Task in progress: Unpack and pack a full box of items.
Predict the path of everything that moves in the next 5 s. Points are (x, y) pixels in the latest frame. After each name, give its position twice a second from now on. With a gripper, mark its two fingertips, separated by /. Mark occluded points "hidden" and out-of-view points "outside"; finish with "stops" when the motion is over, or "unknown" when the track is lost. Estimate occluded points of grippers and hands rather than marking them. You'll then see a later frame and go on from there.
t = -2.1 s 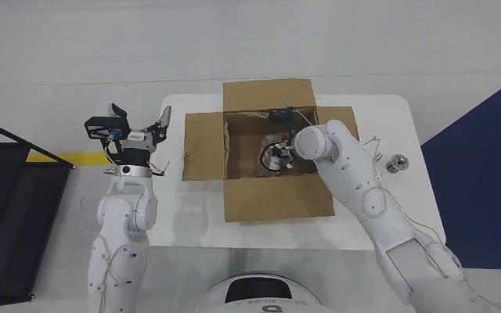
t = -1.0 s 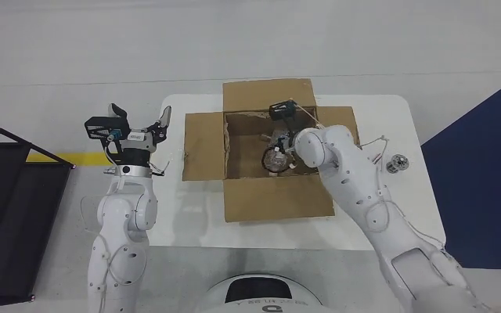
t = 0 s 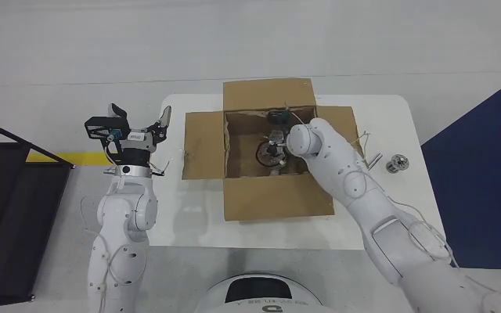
clear plastic bottle: (276, 153) (286, 143) (296, 133) (360, 150) (394, 183) (389, 192) (383, 191) stops
robot's right gripper: (259, 153)/(290, 149) (262, 150)/(284, 148) (270, 144)/(292, 135) (352, 142)/(372, 143) (386, 185)/(397, 200) (379, 183)/(390, 199) (387, 177)/(405, 199) (350, 159)/(391, 151) (314, 150)/(355, 130) (277, 156)/(308, 122) (271, 157)/(298, 130)

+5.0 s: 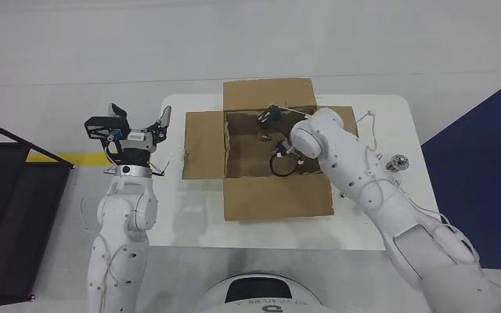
open cardboard box: (273, 146) (273, 146) (272, 142) (271, 140) (271, 139) (271, 139) (271, 138) stops
robot's right gripper: (271, 157)/(298, 130) (281, 148)/(295, 135) (286, 144)/(298, 134) (292, 134)/(292, 133) (272, 140)/(291, 126) (271, 147)/(304, 125) (276, 147)/(298, 134) (277, 139)/(294, 129) (280, 138)/(305, 124) (285, 136)/(297, 130) (281, 132)/(281, 132)

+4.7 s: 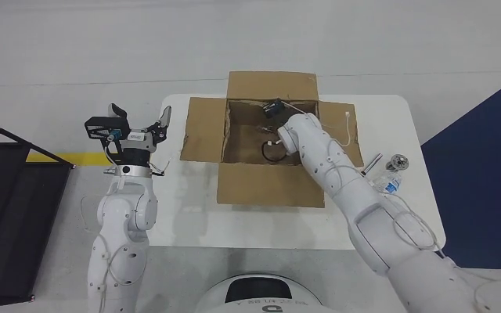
round metal flange with holes: hidden (279, 128) (278, 128) (276, 129) (274, 129) (271, 130) (264, 131) (282, 133) (301, 134) (319, 135) (386, 170)
small metal fitting: (266, 129) (266, 129) (266, 129) (264, 132) (262, 134) (259, 136) (254, 137) stops
robot's right gripper: (286, 133)/(287, 133) (281, 133)/(284, 131) (274, 133)/(287, 127) (268, 134)/(281, 128) (268, 134)/(275, 129) (263, 137)/(274, 131) (266, 135)/(266, 135) (258, 129)/(259, 129) (300, 134)/(300, 134) (318, 142)/(318, 142) (390, 173)/(390, 173)

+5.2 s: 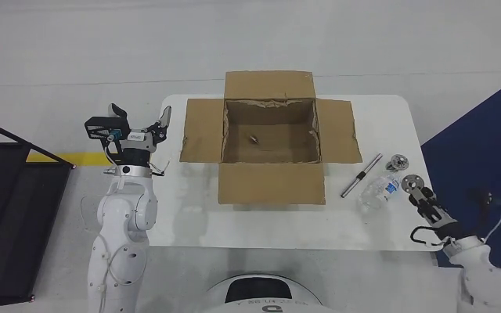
round metal flange with holes: (413, 185) (404, 193) (403, 197) (403, 198) (406, 200) hidden hidden hidden hidden hidden hidden
robot's right gripper: (413, 187)/(413, 187) (405, 194)/(405, 194) (402, 198)/(402, 199) (406, 193)/(411, 205) (410, 176)/(424, 188) (301, 178)/(325, 157) (290, 171)/(314, 144) (241, 140)/(270, 125) (245, 142)/(266, 130) (242, 144)/(258, 133) (241, 147)/(256, 137)

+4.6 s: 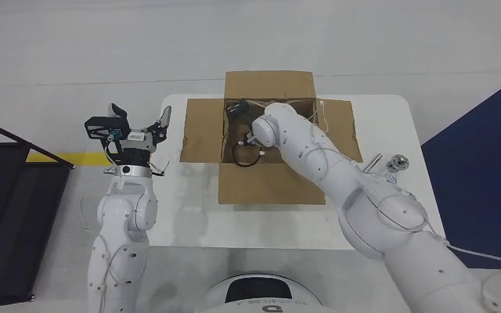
robot's right gripper: (241, 145)/(257, 134) (240, 147)/(255, 137) (244, 148)/(260, 138) (232, 147)/(264, 129) (230, 146)/(262, 130) (234, 140)/(266, 126) (232, 137)/(264, 123) (238, 129)/(262, 115) (244, 181)/(265, 148) (245, 178)/(265, 145) (236, 179)/(254, 156)

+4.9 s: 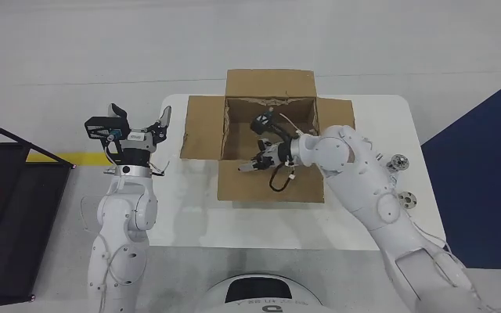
open cardboard box: (270, 132) (269, 140) (268, 148) (267, 155) (265, 156) (265, 156) (265, 156) (264, 155) (262, 153) (264, 154) (272, 160)
robot's right gripper: (238, 171)/(259, 147) (240, 196)/(250, 173) (245, 185)/(271, 158) (250, 179)/(266, 163) (257, 162)/(257, 162) (253, 158)/(259, 153) (245, 171)/(274, 145) (249, 192)/(270, 160) (249, 180)/(271, 155) (249, 182)/(270, 158) (256, 168)/(257, 168)

